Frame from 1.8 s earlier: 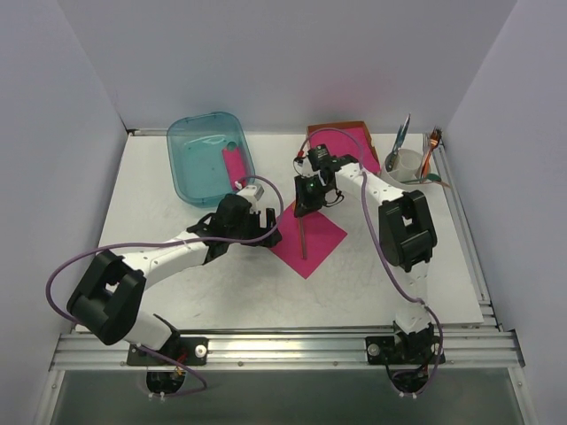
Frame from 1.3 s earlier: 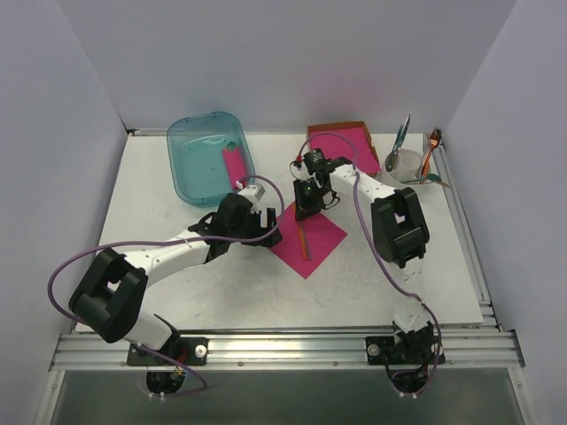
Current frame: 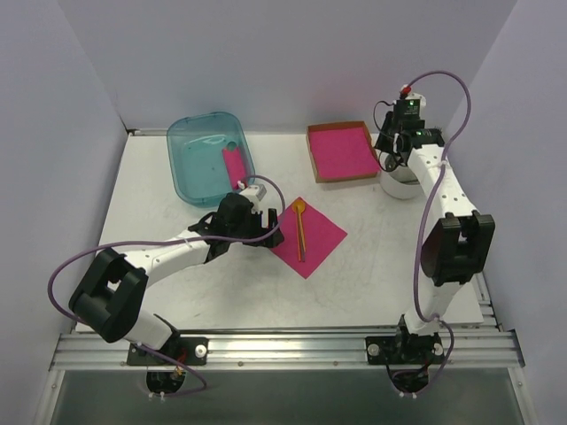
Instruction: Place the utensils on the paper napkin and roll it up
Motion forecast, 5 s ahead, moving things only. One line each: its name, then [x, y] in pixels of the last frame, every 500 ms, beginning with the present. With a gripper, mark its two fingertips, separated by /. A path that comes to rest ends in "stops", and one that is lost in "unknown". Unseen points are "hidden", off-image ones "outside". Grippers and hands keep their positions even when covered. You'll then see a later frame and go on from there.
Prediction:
copper fork: hidden [429, 155] [429, 155] [429, 156] [429, 157] [429, 157] [430, 159] [434, 164] [437, 167] stops
blue and silver knives: [399, 142] [399, 142] [399, 142] [399, 142] [400, 142] [400, 142] [403, 141] [408, 142] [415, 143] stops
robot's left gripper: [260, 234]/[283, 238] [269, 233]/[290, 239] [271, 233]/[292, 240] [273, 233]/[294, 240] [274, 235]/[294, 242] stops
robot's right gripper: [380, 145]/[388, 148] [422, 147]/[432, 152] [419, 142]/[433, 147] [422, 140]/[437, 144] [423, 136]/[436, 139] [425, 136]/[431, 138] [427, 138]/[432, 139] [431, 137]/[435, 139] [434, 142]/[437, 143] [431, 142]/[434, 142] [448, 129]/[451, 130]

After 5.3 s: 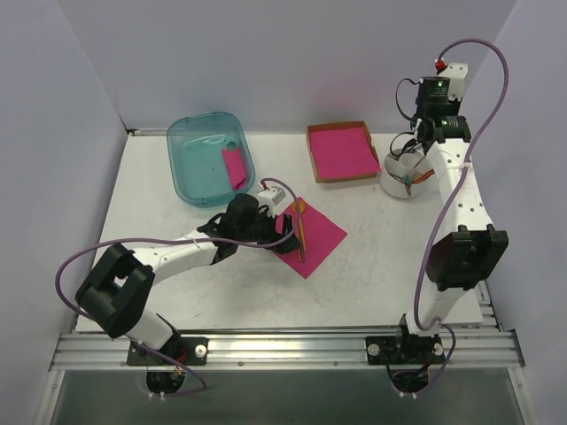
silver fork: [416, 154] [408, 147] [371, 150] [351, 159] [350, 159] [341, 166] [318, 197] [304, 217] [300, 224] [298, 226] [296, 227]
robot's left gripper: [282, 236]/[301, 244] [305, 193]/[323, 204] [336, 165]/[352, 183] [346, 155]/[361, 176] [344, 161]/[354, 174] [343, 177]/[343, 177] [322, 196]/[322, 196] [305, 216]/[305, 216] [300, 225]/[300, 225] [296, 229]/[296, 229] [294, 227]/[294, 227]
robot's right gripper: [445, 125]/[449, 126] [425, 116]/[429, 117] [380, 125]/[384, 125] [354, 139]/[358, 139] [352, 139]/[356, 139] [350, 143]/[363, 143] [374, 158]/[394, 163] [362, 187]/[379, 193] [356, 193]/[373, 198] stops

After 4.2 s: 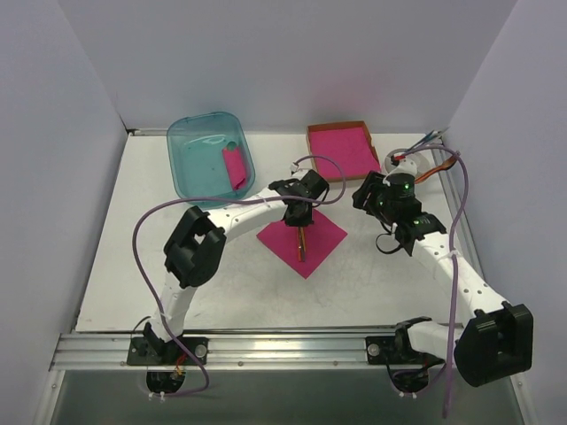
robot's left gripper: [300, 225]/[300, 225] [293, 230]/[293, 230] [293, 230]/[293, 230] [290, 232]/[295, 233] [290, 233]/[296, 233] [281, 228]/[295, 229] [248, 234]/[276, 235] [246, 236]/[274, 238] [243, 233]/[270, 234] [235, 232]/[262, 232] [225, 234]/[252, 233]
robot's right gripper: [354, 195]/[370, 200] [355, 198]/[371, 203] [355, 198]/[371, 203] [356, 198]/[371, 202] [355, 197]/[370, 202] [349, 213]/[355, 215] [334, 229]/[337, 230] [336, 236]/[339, 236] [327, 261]/[330, 262] [305, 272]/[314, 270] [298, 259]/[304, 257]

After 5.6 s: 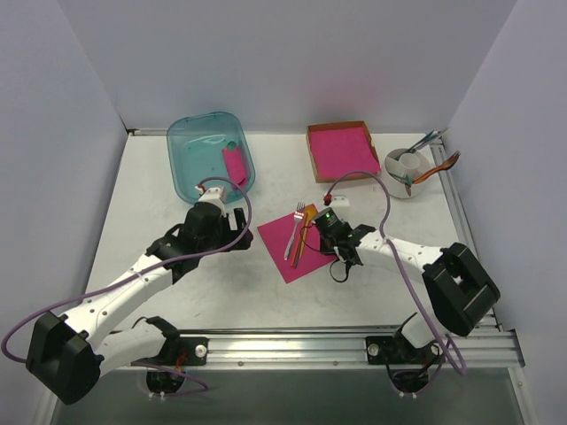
pink paper napkin: [299, 243] [299, 243] [288, 248] stops
thin orange knife: [300, 241] [300, 241] [289, 248] stops
robot's left gripper: [225, 237]/[251, 236] [224, 236]/[250, 235] [221, 236]/[248, 234] [199, 236]/[225, 228] [185, 241]/[211, 230] [186, 243]/[211, 231] [188, 243]/[212, 232] stops
robot's right gripper: [327, 245]/[330, 245] [327, 250]/[330, 250] [308, 269]/[311, 269] [265, 271]/[274, 266] [248, 280]/[257, 275] [249, 279]/[257, 274] [252, 275]/[255, 273] [253, 273]/[255, 271] [251, 272]/[260, 266] stops

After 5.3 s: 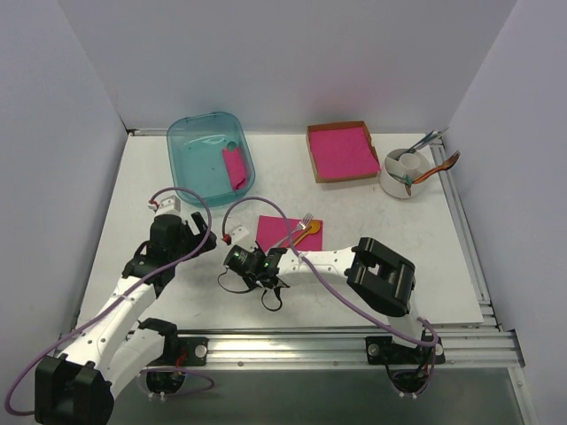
robot's left gripper: [189, 245]/[214, 236] [190, 246]/[215, 237] [191, 246]/[216, 238] [207, 245]/[233, 241] [217, 245]/[241, 242] [225, 241]/[248, 239] [234, 236]/[255, 236] [245, 234]/[258, 236] [251, 239]/[266, 244] [256, 240]/[271, 249] [262, 243]/[276, 254]
robot's right gripper: [251, 275]/[260, 269] [254, 274]/[257, 271] [254, 265]/[257, 263] [260, 257]/[263, 256] [266, 252]/[269, 251] [271, 249]/[274, 248] [276, 247]/[278, 247] stops

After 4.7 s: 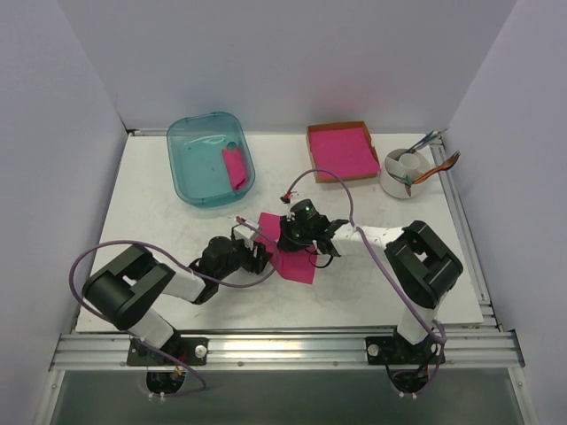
robot's left gripper: [258, 243]/[273, 253] [265, 242]/[279, 254] [266, 243]/[280, 254] [269, 244]/[283, 255] [274, 250]/[291, 260] [275, 253]/[293, 262] stops
robot's right gripper: [279, 245]/[281, 245] [279, 245]/[282, 244] [278, 244]/[285, 243] [296, 236]/[310, 236] [322, 262]/[334, 268] [325, 269]/[338, 276] [321, 270]/[328, 274] [322, 266]/[325, 268] [310, 253]/[312, 254] [301, 243]/[303, 244] [294, 238]/[297, 239]

